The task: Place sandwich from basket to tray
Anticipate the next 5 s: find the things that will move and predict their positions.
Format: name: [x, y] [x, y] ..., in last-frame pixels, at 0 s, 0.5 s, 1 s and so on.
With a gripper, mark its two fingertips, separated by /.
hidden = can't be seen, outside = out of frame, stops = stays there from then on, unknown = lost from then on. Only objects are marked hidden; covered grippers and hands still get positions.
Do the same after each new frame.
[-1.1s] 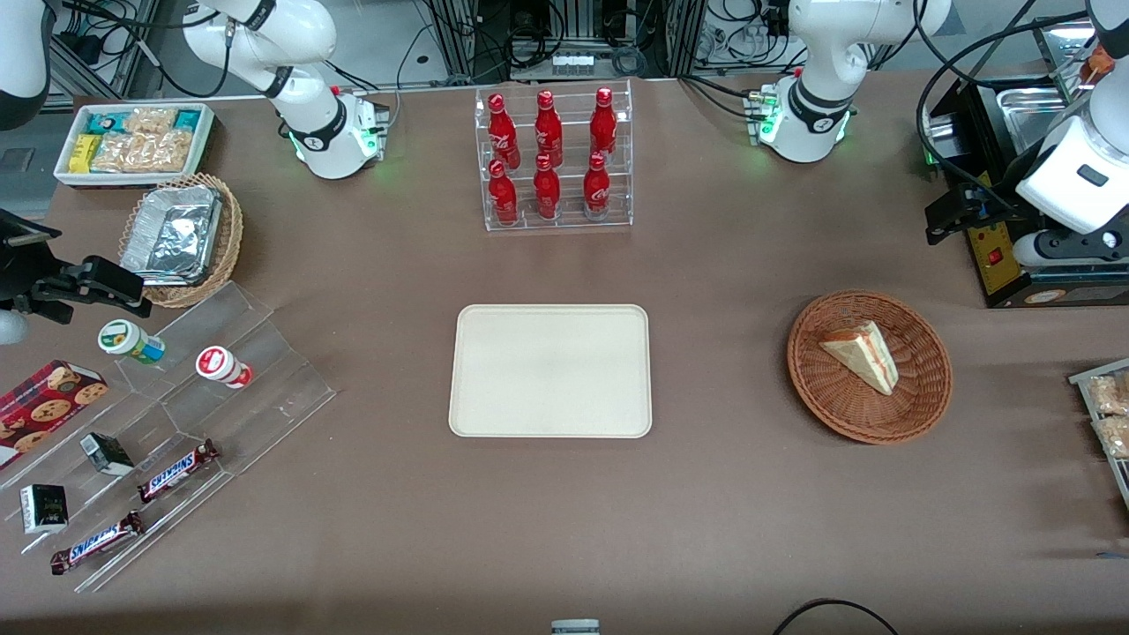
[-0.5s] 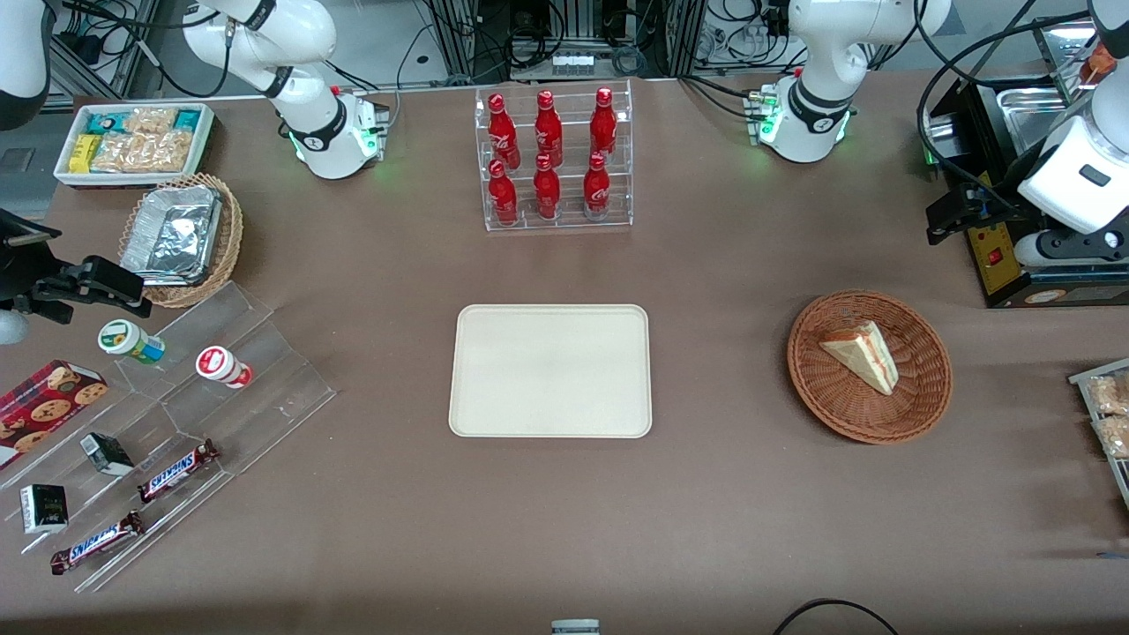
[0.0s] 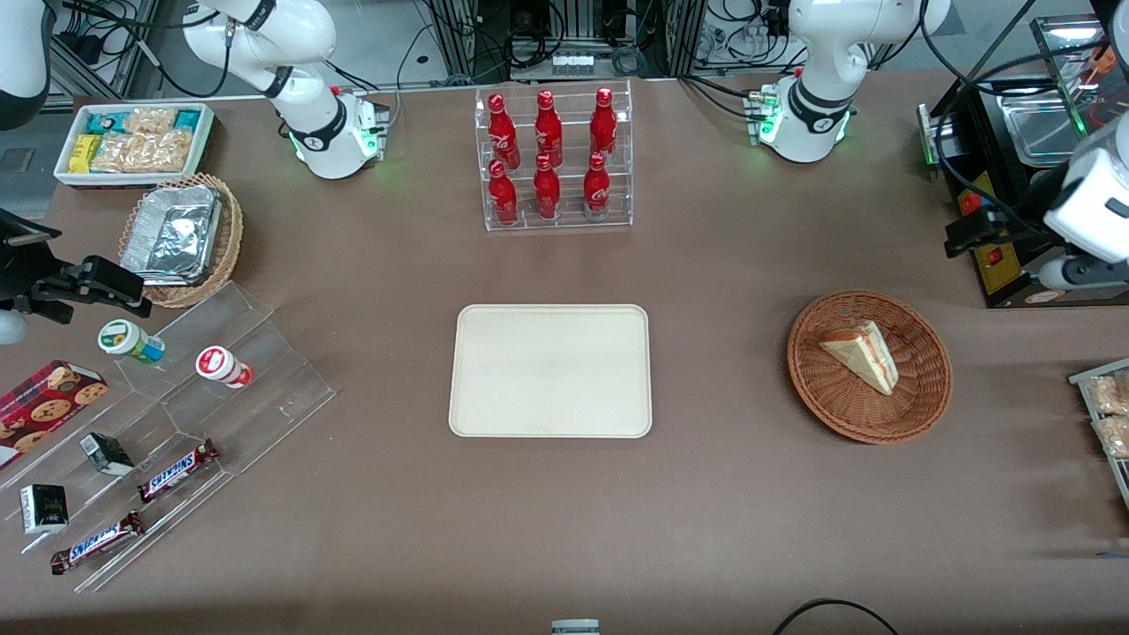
triangular sandwich: [863, 355] [863, 355] [863, 355] [863, 355] [863, 355] [865, 352] [869, 349] [840, 355] [772, 363] [674, 366] [625, 368]
gripper: [951, 252]/[1022, 244] [931, 299]/[991, 285] [894, 326]/[944, 306] [888, 347]/[928, 319] [868, 363]/[900, 334] [851, 367]/[880, 340] [853, 354]/[869, 340] [851, 354]/[867, 346] [762, 357]/[779, 355] [664, 353]/[681, 354] [618, 356]/[633, 358]

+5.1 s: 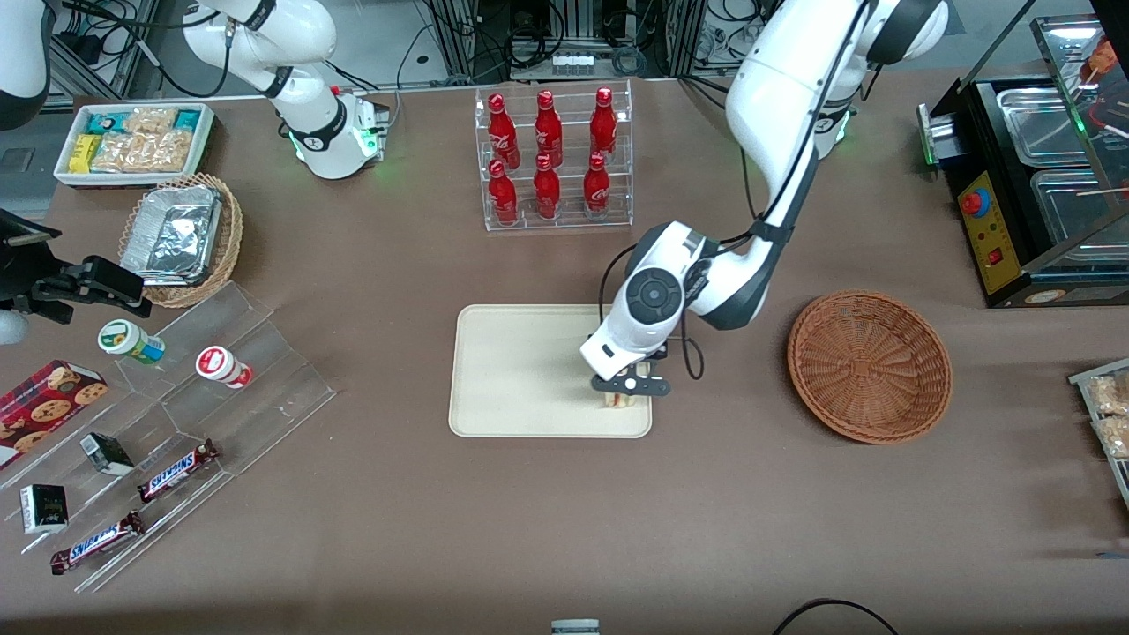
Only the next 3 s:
gripper: [613, 358]/[628, 359] [591, 364]/[609, 366] [582, 360]/[628, 364] [661, 351]/[718, 348] [803, 332]/[866, 322] [909, 301]/[976, 288] [948, 248]/[1021, 240]

